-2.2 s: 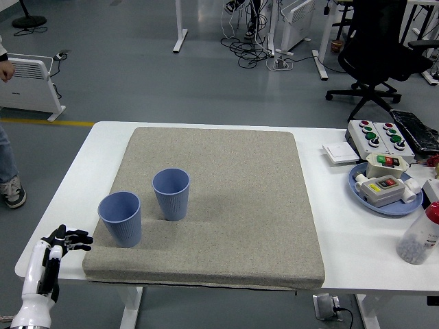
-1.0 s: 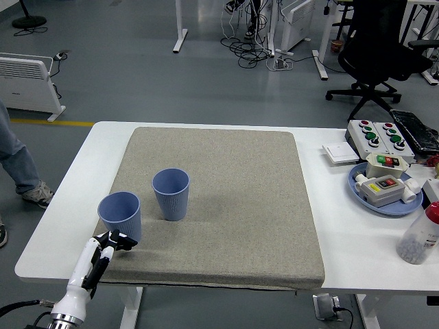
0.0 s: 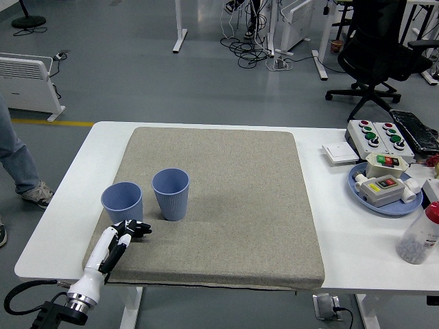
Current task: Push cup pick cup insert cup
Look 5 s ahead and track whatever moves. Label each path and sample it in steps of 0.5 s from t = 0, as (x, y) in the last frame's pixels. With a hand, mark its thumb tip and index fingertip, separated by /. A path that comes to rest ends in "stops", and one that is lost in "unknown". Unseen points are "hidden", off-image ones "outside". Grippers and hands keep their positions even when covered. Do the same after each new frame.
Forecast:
blue ribbed plastic cup: (123, 208) (123, 201) (121, 192) (121, 183) (120, 178) stops
white and black robot hand: (133, 221)/(150, 227) (132, 212)/(148, 218) (130, 202)/(145, 207) (131, 188)/(146, 195) (133, 179)/(147, 186) (131, 176)/(144, 183) (121, 164)/(136, 170) (129, 144)/(140, 146) (171, 159)/(173, 136) (189, 200)/(191, 151) (179, 203)/(185, 158)

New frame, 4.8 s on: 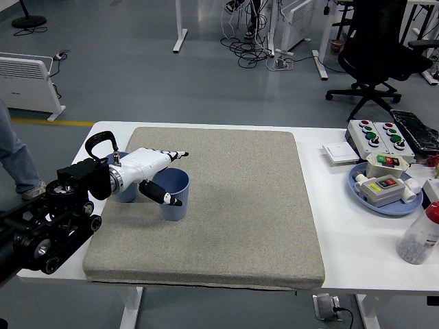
blue ribbed plastic cup: (171, 194) (171, 191) (171, 189) (175, 160) (134, 132) (111, 139) (112, 144) (112, 146) (119, 171) stops
white and black robot hand: (181, 204)/(187, 154) (176, 202)/(182, 162) (178, 199)/(183, 162) (182, 172)/(187, 132) (142, 144)/(144, 102) (120, 149)/(118, 109) (122, 154)/(119, 115) (124, 153)/(117, 117) (128, 143)/(114, 102) (113, 122)/(100, 90) (45, 91)/(58, 96)

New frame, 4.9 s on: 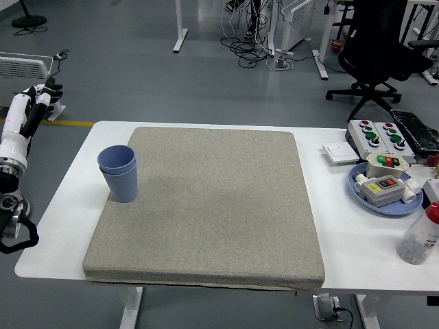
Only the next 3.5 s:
white and black robot hand: (51, 80)/(62, 86) (17, 138)/(44, 136) (18, 159)/(40, 154) (14, 167)/(36, 162) (14, 168)/(36, 163) (16, 170)/(38, 165) (13, 172)/(34, 167) (10, 173)/(31, 168)

